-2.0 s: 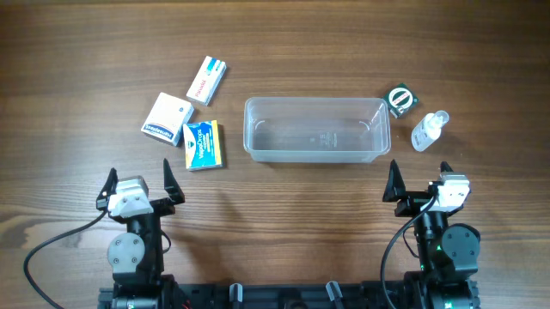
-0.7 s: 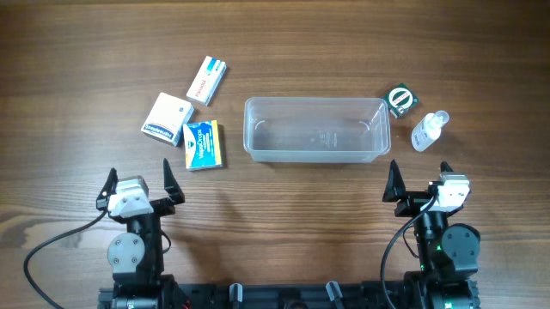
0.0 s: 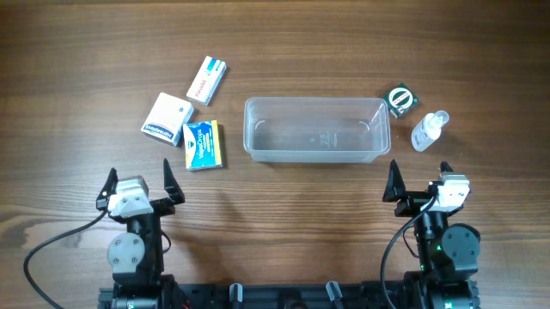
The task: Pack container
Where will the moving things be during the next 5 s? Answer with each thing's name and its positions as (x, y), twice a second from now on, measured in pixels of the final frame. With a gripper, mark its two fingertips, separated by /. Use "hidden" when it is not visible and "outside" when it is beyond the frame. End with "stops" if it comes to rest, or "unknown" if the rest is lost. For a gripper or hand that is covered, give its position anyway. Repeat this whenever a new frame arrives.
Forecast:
robot's right gripper: (395, 162)/(441, 162) (395, 162)/(441, 162) (395, 162)/(441, 162) (395, 162)/(441, 162) (395, 162)/(441, 162) (395, 162)/(441, 162) (395, 162)/(441, 162) (395, 162)/(441, 162) (395, 162)/(441, 162) (390, 161)/(429, 164) (394, 157)/(398, 171)

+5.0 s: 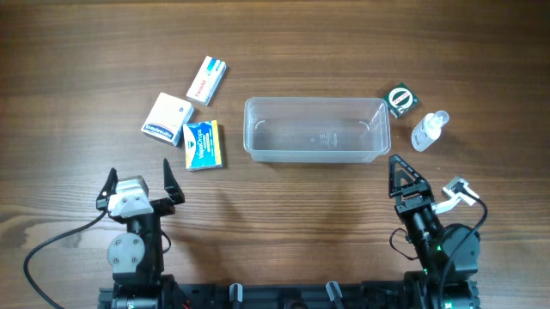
robot's right gripper: (394, 157)/(398, 171) (395, 155)/(404, 166) (389, 159)/(420, 162) (425, 143)/(471, 157) (421, 130)/(471, 140) (434, 111)/(483, 117) (420, 117)/(463, 116) (415, 125)/(452, 124) (417, 126)/(448, 125) (419, 126)/(445, 126) (421, 127)/(441, 128)

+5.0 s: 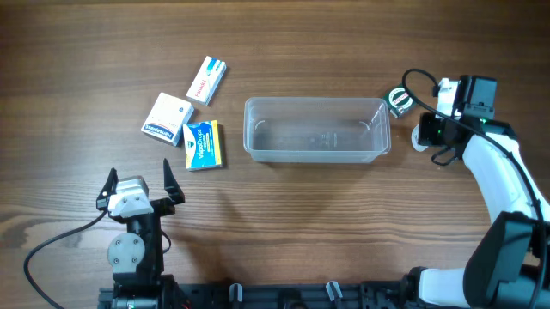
small white bottle: (429, 130) (429, 130) (423, 121) (417, 109) (372, 110) (361, 117) (365, 124) (369, 124) stops
robot's right gripper: (421, 127)/(441, 128) (424, 128)/(436, 128) (428, 126)/(439, 126) (419, 107)/(432, 108) (371, 104)/(383, 104) (358, 113)/(370, 113) (356, 118)/(368, 118) (363, 115)/(375, 115) (364, 114)/(376, 114) (362, 119)/(373, 119) (369, 117)/(381, 117)

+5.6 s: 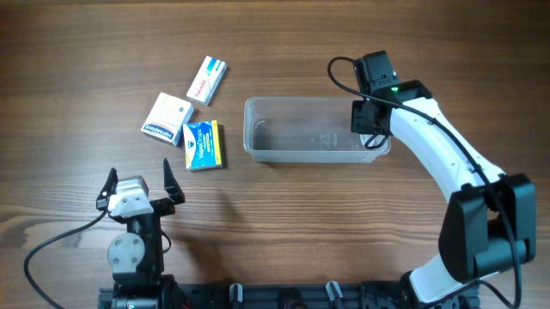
robot's right gripper: (367, 121)/(378, 122) (364, 123)/(376, 123) (358, 124)/(381, 123) (355, 124)/(382, 123) (351, 114)/(379, 113) (360, 103)/(391, 102) (403, 102)/(414, 104) (431, 111)/(431, 112) (417, 122)/(417, 122) (408, 132)/(408, 132) (402, 132)/(402, 132)

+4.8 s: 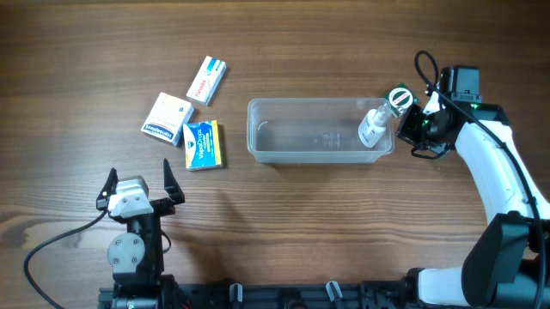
small white bottle: (374, 126) (373, 126) (372, 126) (371, 126) (366, 126) (360, 127) stops
clear plastic container: (321, 130) (320, 130) (319, 130) (318, 130) (312, 130) (305, 130) stops
robot's right gripper: (403, 132)/(403, 133) (401, 130)/(401, 130) (396, 126)/(397, 126) (394, 125)/(394, 125) (389, 125)/(389, 125) (380, 125)/(380, 125) (377, 125)/(377, 125) (374, 121)/(374, 121) (380, 121)/(381, 121) (379, 127)/(379, 127) (373, 127)/(373, 127)

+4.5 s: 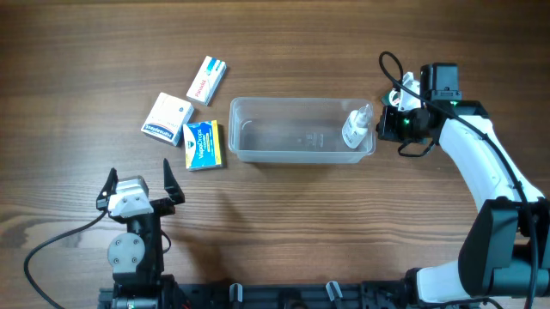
robot's right gripper: (379, 127)/(379, 127) (373, 127)/(373, 127) (371, 127)/(371, 127) (372, 120)/(395, 122) (397, 98)/(429, 114) (397, 67)/(405, 72) (386, 69)/(386, 69) (379, 83)/(379, 84) (381, 95)/(381, 95) (397, 90)/(397, 91) (395, 85)/(396, 85)

